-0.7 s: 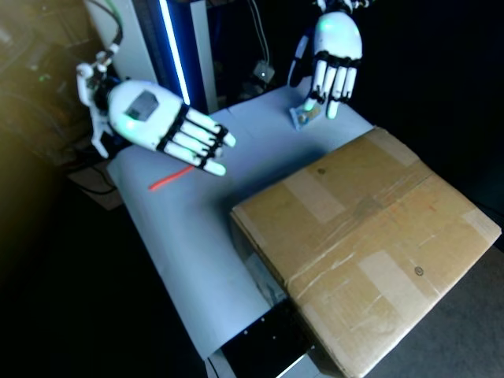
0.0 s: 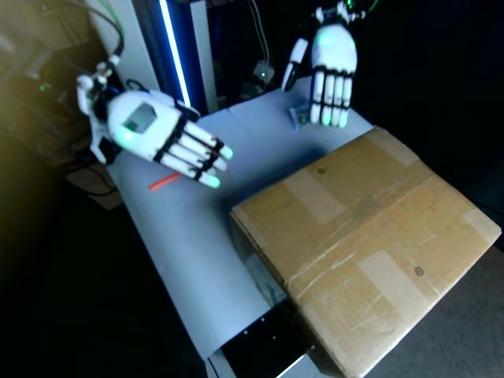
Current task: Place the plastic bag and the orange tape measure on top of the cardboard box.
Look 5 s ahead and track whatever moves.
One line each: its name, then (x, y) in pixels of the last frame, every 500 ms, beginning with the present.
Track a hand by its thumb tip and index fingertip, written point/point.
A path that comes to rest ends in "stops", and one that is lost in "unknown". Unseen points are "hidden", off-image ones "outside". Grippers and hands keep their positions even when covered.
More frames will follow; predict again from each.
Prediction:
orange tape measure: (207, 150) (207, 150) (207, 150) (209, 155) (210, 157) (206, 142) (218, 126) (236, 119) (260, 115) (305, 143) (339, 177)
small plastic bag: (306, 114) (307, 116) (307, 117) (314, 119) (323, 119) (340, 99) (361, 68) (387, 53) (414, 46) (433, 81) (429, 140)
left robot hand: (198, 117)/(231, 155) (201, 127)/(234, 161) (204, 136)/(238, 167) (206, 142)/(232, 166) (208, 146)/(228, 165) (208, 129)/(227, 149) (221, 110)/(242, 131) (243, 99)/(270, 121) (272, 91)/(308, 114) (321, 119)/(367, 143) (354, 156)/(389, 180)
right robot hand: (285, 90)/(314, 123) (286, 97)/(313, 129) (287, 104)/(311, 135) (299, 112)/(307, 135) (307, 119)/(315, 132) (322, 97)/(328, 109) (342, 67)/(342, 77) (364, 55)/(364, 59) (388, 51)/(392, 47) (404, 87)/(408, 92) (393, 134)/(412, 152)

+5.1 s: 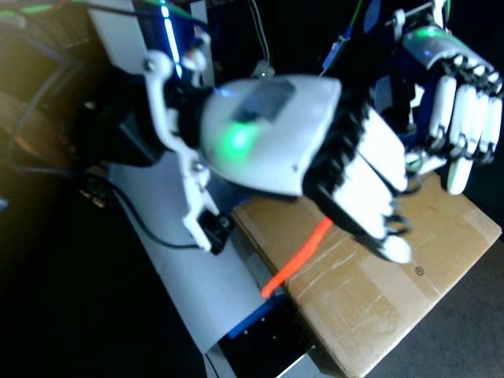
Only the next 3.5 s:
orange tape measure: (345, 184) (342, 199) (339, 213) (334, 210) (325, 207) (317, 204) stops
small plastic bag: (427, 153) (421, 171) (414, 186) (405, 177) (399, 175) (395, 173) stops
left robot hand: (360, 164)/(392, 187) (357, 179)/(385, 204) (353, 193)/(378, 220) (354, 188)/(404, 206) (359, 174)/(422, 198) (363, 151)/(438, 178) (344, 93)/(435, 102) (287, 24)/(379, 6)
right robot hand: (390, 143)/(412, 165) (385, 161)/(405, 185) (381, 176)/(396, 200) (378, 173)/(396, 196) (378, 156)/(448, 171) (381, 133)/(496, 131) (397, 90)/(502, 44) (422, 40)/(502, 0)

